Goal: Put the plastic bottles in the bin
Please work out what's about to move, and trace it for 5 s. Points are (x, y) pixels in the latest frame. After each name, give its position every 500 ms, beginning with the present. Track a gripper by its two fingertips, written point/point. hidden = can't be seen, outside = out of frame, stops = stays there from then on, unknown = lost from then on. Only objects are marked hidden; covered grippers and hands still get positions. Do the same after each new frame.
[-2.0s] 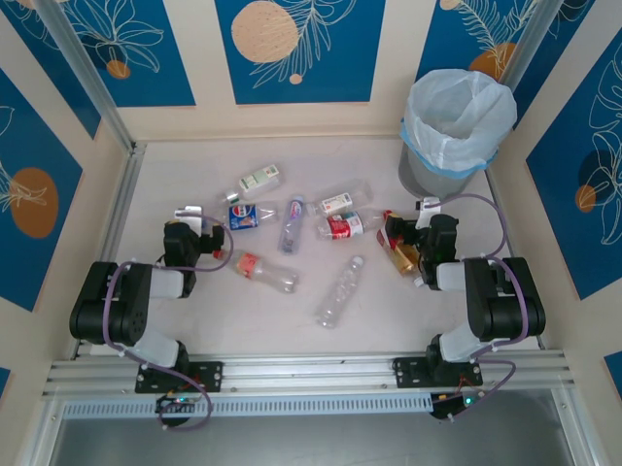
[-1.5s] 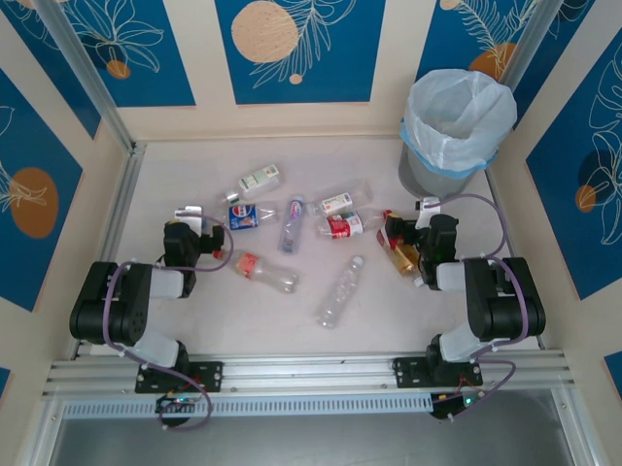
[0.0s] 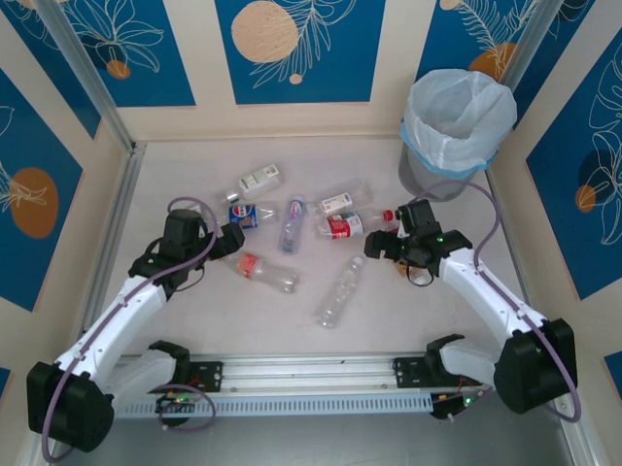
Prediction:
red and gold bottle: (400, 253) (399, 250) (395, 250) (391, 250) (383, 236) (398, 191) (430, 127) (463, 63) (453, 82) (450, 102) (448, 106)
robot's left gripper: (207, 245)/(237, 233) (212, 245)/(242, 235) (221, 247)/(250, 238) (222, 246)/(252, 238) (221, 246)/(251, 237) (227, 244)/(255, 234) (238, 243)/(266, 234) (246, 241)/(274, 233) (247, 240)/(276, 233) (245, 242)/(274, 235) (238, 243)/(268, 236)
robot's right gripper: (373, 247)/(405, 253) (391, 252)/(425, 258) (384, 251)/(415, 256) (381, 255)/(406, 259) (376, 248)/(397, 250) (364, 196)/(383, 195) (398, 122)/(418, 124) (448, 71)/(471, 74) (444, 93)/(465, 94) (440, 112)/(464, 113) (440, 104)/(468, 105)

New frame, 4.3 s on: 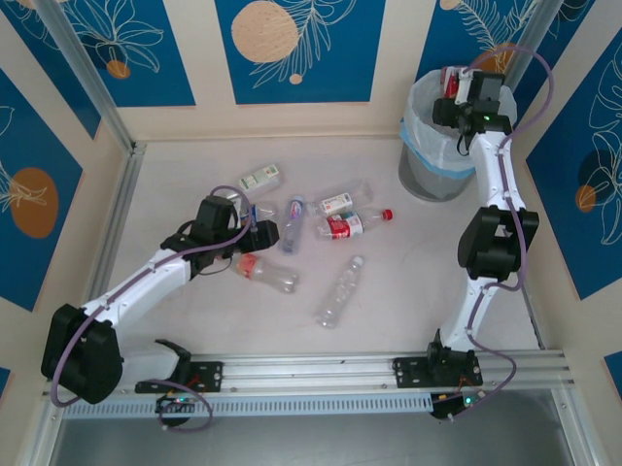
orange-label bottle with red cap: (260, 271) (260, 271) (260, 271) (260, 271) (260, 271) (260, 271) (260, 270) (260, 271) (264, 269) (269, 256) (275, 243)
robot's left gripper: (247, 240)/(275, 233) (241, 243)/(271, 236) (231, 244)/(263, 236) (216, 262)/(245, 244) (209, 283)/(232, 256) (214, 271)/(232, 245) (224, 268)/(235, 249) (221, 265)/(230, 251) (223, 264)/(229, 256) (227, 240)/(233, 232) (248, 211)/(255, 204)
robot's right gripper: (442, 108)/(464, 108) (440, 107)/(467, 107) (434, 103)/(467, 105) (381, 126)/(419, 119) (337, 195)/(367, 183) (328, 197)/(357, 183) (329, 205)/(360, 190) (330, 206)/(362, 190) (326, 210)/(356, 193) (295, 242)/(320, 227) (267, 263)/(291, 250)

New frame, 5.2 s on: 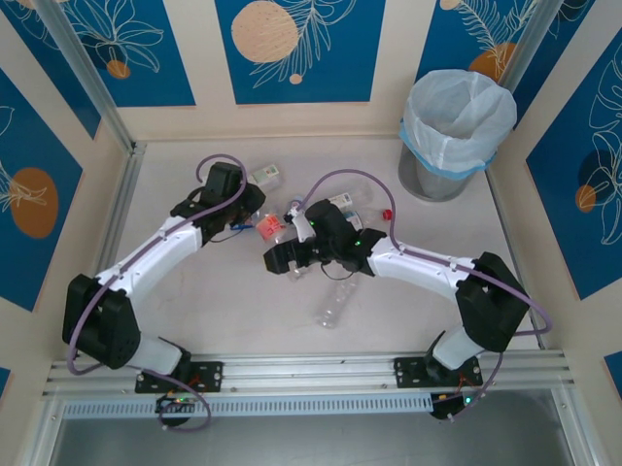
orange-label bottle with red cap: (277, 238) (280, 235) (287, 234) (298, 226) (318, 203) (363, 150) (435, 85) (460, 72) (457, 69) (444, 83) (441, 98)
robot's left gripper: (253, 204)/(260, 198) (260, 194)/(267, 189) (270, 193)/(277, 188) (271, 193)/(294, 179) (268, 193)/(290, 187) (252, 204)/(277, 198) (239, 217)/(266, 208) (239, 220)/(267, 212) (243, 226)/(270, 216) stops
robot's right gripper: (266, 260)/(290, 250) (270, 255)/(284, 251) (281, 253)/(291, 250) (286, 247)/(295, 242) (308, 226)/(318, 222) (349, 171)/(361, 168) (420, 112)/(434, 112) (443, 91)/(457, 93) (441, 89)/(455, 90) (430, 101)/(449, 102) (428, 101)/(451, 103)

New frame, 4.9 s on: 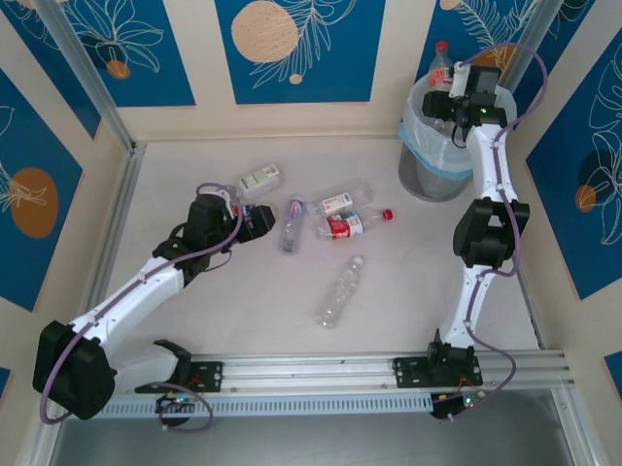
orange-label bottle with red cap: (440, 91) (444, 124) stops
clear unlabelled bottle with white cap: (339, 293) (339, 293) (339, 293) (339, 293) (339, 293) (339, 293) (339, 293) (339, 294) (341, 295) (342, 296) (341, 272)
robot's left gripper: (243, 226)/(270, 216) (243, 226)/(270, 216) (244, 230)/(272, 220) (251, 238)/(281, 233) (253, 244)/(283, 243) (251, 254)/(281, 254) (244, 254)/(275, 252) stops
robot's right gripper: (429, 101)/(451, 102) (426, 98)/(456, 99) (412, 109)/(449, 111) (362, 188)/(399, 186) (340, 266)/(376, 274) (336, 284)/(370, 300) (323, 282)/(351, 304) (330, 289)/(353, 310) (331, 291)/(350, 308) (333, 292)/(348, 305) (332, 279)/(347, 289)

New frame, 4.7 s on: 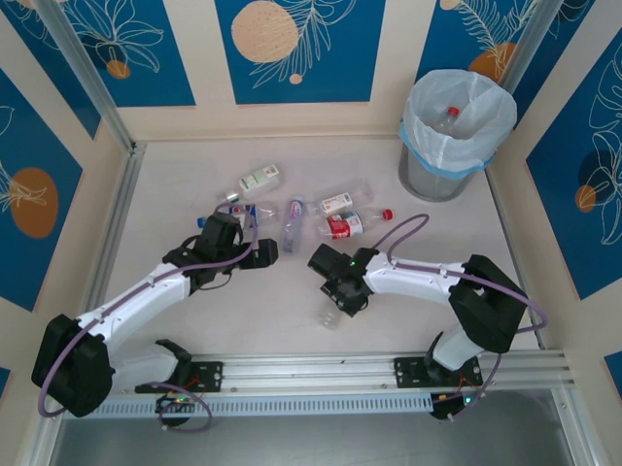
clear unlabelled bottle with white cap: (342, 295) (340, 257) (345, 221) (370, 183) (422, 139) (460, 94) (467, 68) (467, 78) (472, 86) (468, 103) (461, 120)
robot's left gripper: (242, 253)/(273, 250) (243, 252)/(273, 247) (244, 247)/(274, 239) (253, 242)/(282, 233) (259, 236)/(288, 227) (264, 237)/(293, 232) (263, 238)/(293, 234) (263, 240)/(293, 236) stops
robot's right gripper: (334, 292)/(348, 304) (330, 259)/(345, 268) (333, 227)/(348, 233) (352, 190)/(368, 194) (411, 144)/(428, 150) (457, 95)/(474, 102) (458, 69)/(476, 73) (459, 86)/(477, 87) (467, 96)/(490, 96) (465, 96)/(499, 96) (448, 89)/(488, 91)

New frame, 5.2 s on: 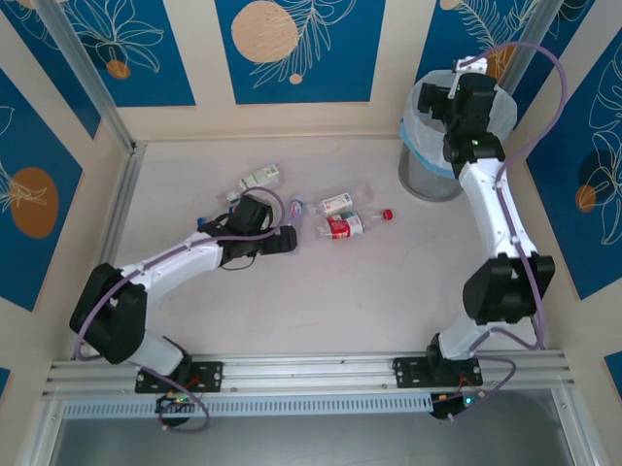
robot's left gripper: (259, 244)/(291, 240) (261, 241)/(294, 239) (267, 246)/(299, 245) (271, 241)/(304, 246) (274, 241)/(302, 248) (277, 245)/(298, 251) (280, 246)/(294, 250) (275, 243)/(289, 247) (276, 242)/(290, 247) (282, 245)/(294, 251) (289, 241)/(301, 249)
robot's right gripper: (434, 87)/(476, 91) (395, 118)/(432, 118) (342, 171)/(375, 166) (353, 184)/(387, 181) (359, 187)/(395, 185) (359, 188)/(394, 187) (353, 192)/(386, 192) (339, 202)/(371, 202) (329, 200)/(357, 205) (311, 181)/(335, 189) (291, 186)/(312, 193)

